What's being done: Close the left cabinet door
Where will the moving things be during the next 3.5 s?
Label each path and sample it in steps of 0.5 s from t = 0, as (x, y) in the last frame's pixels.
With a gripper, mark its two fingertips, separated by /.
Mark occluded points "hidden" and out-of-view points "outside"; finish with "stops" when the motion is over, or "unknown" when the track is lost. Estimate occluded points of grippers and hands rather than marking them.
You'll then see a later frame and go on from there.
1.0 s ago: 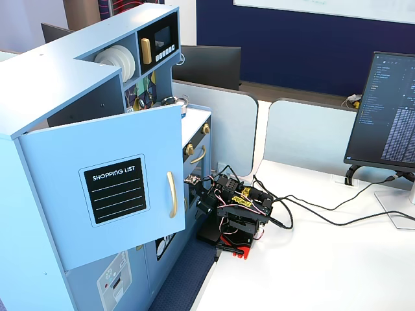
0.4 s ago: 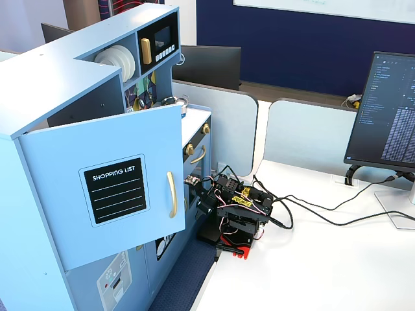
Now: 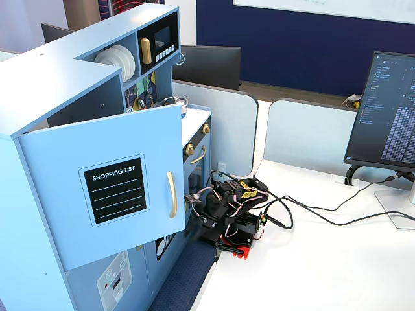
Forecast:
blue cabinet door with shopping list: (111, 183) (111, 183) (111, 183) (109, 180) (101, 174) (83, 167) stops
black robot gripper: (185, 236)/(193, 241) (213, 253)/(222, 255) (185, 262)/(195, 268) (165, 249)/(176, 256) (140, 225)/(145, 233) (119, 195)/(121, 203) (130, 201)/(132, 209) (173, 208)/(176, 213)

